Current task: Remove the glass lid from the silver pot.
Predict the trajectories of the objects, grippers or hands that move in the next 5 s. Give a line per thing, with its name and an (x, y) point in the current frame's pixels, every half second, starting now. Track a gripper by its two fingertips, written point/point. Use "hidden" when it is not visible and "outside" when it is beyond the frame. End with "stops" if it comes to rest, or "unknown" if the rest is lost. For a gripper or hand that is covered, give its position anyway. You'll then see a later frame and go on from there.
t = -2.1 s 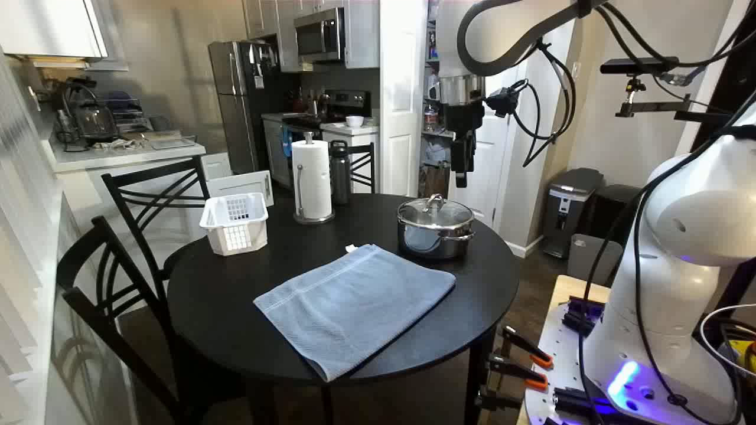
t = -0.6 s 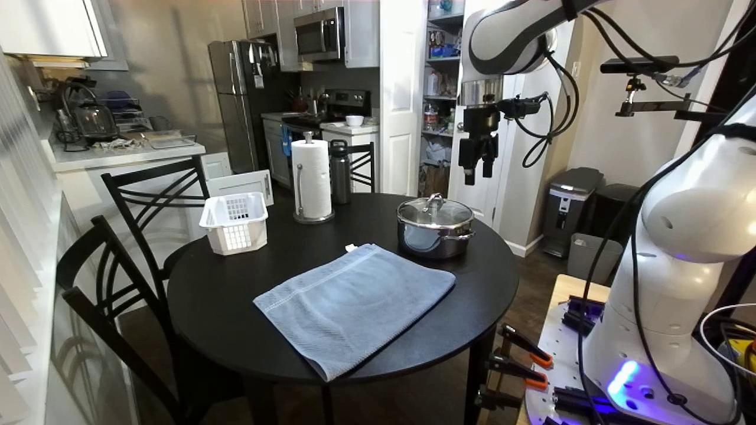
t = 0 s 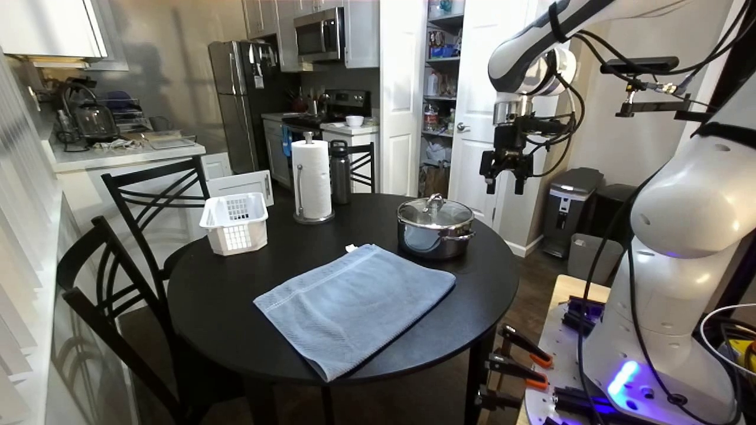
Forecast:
gripper: (518, 195)/(492, 195) (545, 178)/(514, 174) (543, 177)/(512, 173) (526, 163)/(497, 154) (523, 162)/(494, 153) (523, 162)/(494, 153) (523, 162)/(494, 153) (522, 162)/(494, 153) (474, 156)/(449, 145) (466, 173)/(444, 165) (463, 185)/(440, 178)

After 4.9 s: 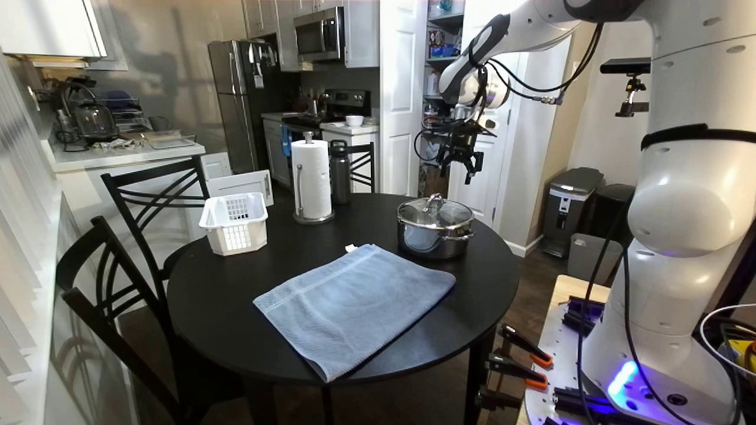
glass pot lid: (435, 211) (435, 211) (435, 211) (435, 211) (435, 211) (435, 211) (435, 211) (435, 211) (438, 212) (436, 209) (423, 190)
gripper: (466, 185)/(443, 178) (452, 187)/(430, 180) (442, 196)/(419, 189) (445, 198)/(423, 191) (449, 196)/(425, 191) (449, 196)/(426, 190) (451, 200)/(428, 194) (450, 202)/(435, 199) (443, 201)/(439, 200) (441, 196)/(437, 195) (431, 170)/(427, 169)

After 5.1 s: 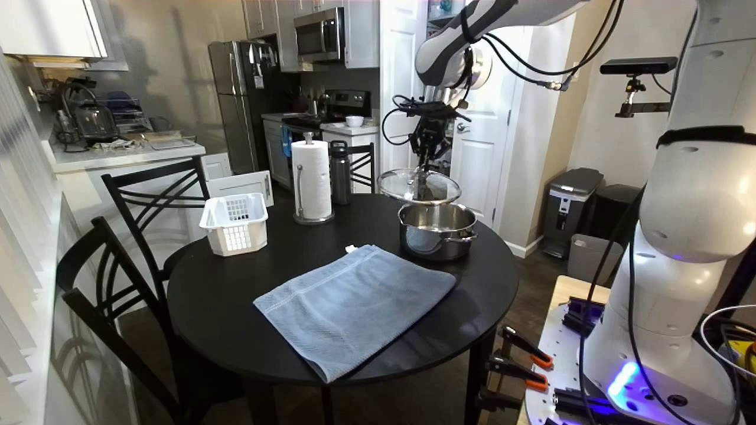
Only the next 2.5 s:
glass pot lid: (419, 185) (398, 212) (394, 242) (390, 247) (384, 254) (378, 267)
gripper: (425, 171)/(421, 170) (403, 194)/(398, 193) (399, 224)/(393, 223) (395, 229)/(389, 228) (389, 235)/(383, 235) (382, 244)/(376, 243)

